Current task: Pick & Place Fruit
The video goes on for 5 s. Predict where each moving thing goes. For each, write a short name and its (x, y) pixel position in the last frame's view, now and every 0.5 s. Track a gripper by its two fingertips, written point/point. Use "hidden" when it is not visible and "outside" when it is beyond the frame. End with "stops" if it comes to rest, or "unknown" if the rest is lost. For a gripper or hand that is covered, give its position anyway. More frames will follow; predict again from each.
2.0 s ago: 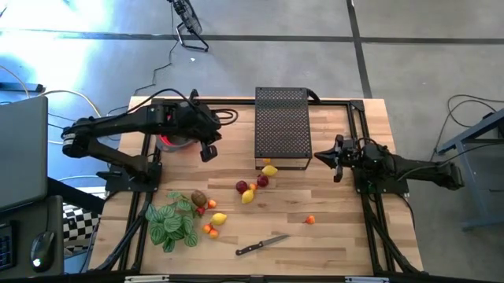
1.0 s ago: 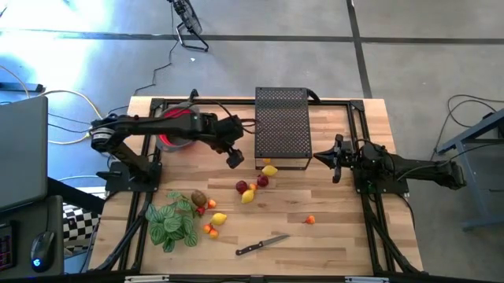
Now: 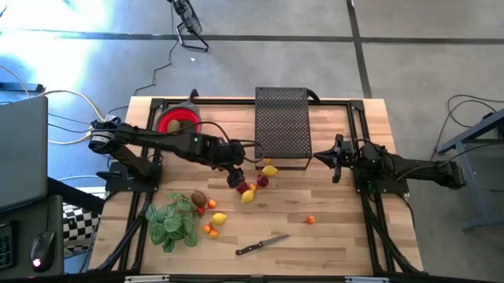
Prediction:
robot's left gripper: (235, 157)/(243, 171) (235, 159)/(243, 172) (235, 158)/(243, 172) (237, 160)/(246, 173) (237, 170)/(246, 183) (238, 175)/(247, 187) (238, 178)/(246, 190) (236, 178)/(244, 191) stops

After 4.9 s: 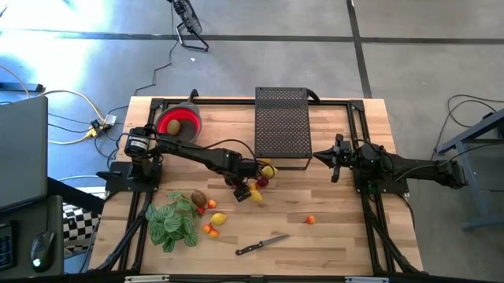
dark red plum: (239, 186) (239, 186) hidden hidden hidden (223, 166) hidden hidden hidden hidden hidden
small orange-red cherry: (252, 186) (251, 185) (251, 182) (252, 180) (254, 177) stops
robot's left gripper: (235, 178)/(242, 191) (236, 179)/(242, 191) (236, 180)/(241, 189) (236, 180)/(240, 189) (228, 162)/(233, 171) (206, 129)/(215, 136) (188, 116)/(199, 120) (178, 118)/(188, 121) (176, 122)/(186, 124) (177, 120)/(190, 123) (178, 118)/(192, 122)

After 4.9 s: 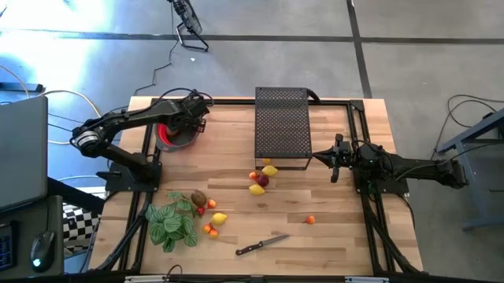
robot's left gripper: (176, 119)/(191, 122) (188, 118)/(196, 122) (198, 128)/(203, 131) (214, 143)/(218, 148) (232, 158)/(233, 165) (233, 165)/(234, 172) (233, 163)/(234, 170) (233, 160)/(235, 173) (234, 163)/(235, 180) (242, 163)/(243, 181) (252, 173)/(254, 190)

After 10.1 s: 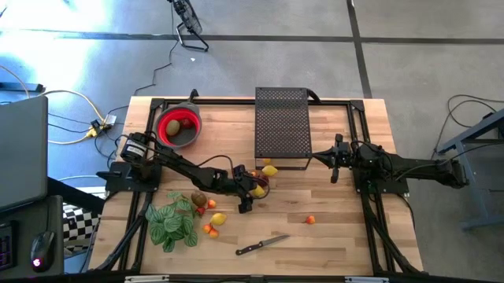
yellow lemon: (257, 191) (258, 193) (269, 198) (276, 197) (285, 196) (287, 191) (276, 165) (244, 132) hidden hidden hidden
robot's left gripper: (256, 184)/(258, 197) (259, 190)/(260, 200) (269, 194)/(270, 204) (277, 193)/(277, 204) (285, 192)/(285, 203) (287, 186)/(288, 197) (275, 160)/(278, 170) (241, 128)/(247, 136) (196, 115)/(205, 121) (178, 121)/(188, 125) (179, 120)/(189, 124)

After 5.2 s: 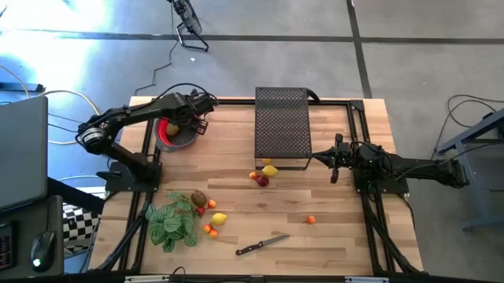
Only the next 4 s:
robot's left gripper: (180, 120)/(189, 124) (180, 120)/(190, 124) (184, 119)/(193, 122) (183, 119)/(194, 123) (182, 119)/(196, 124) (207, 118)/(212, 122) (237, 146)/(238, 146) (249, 168)/(249, 168) (248, 175)/(248, 175)

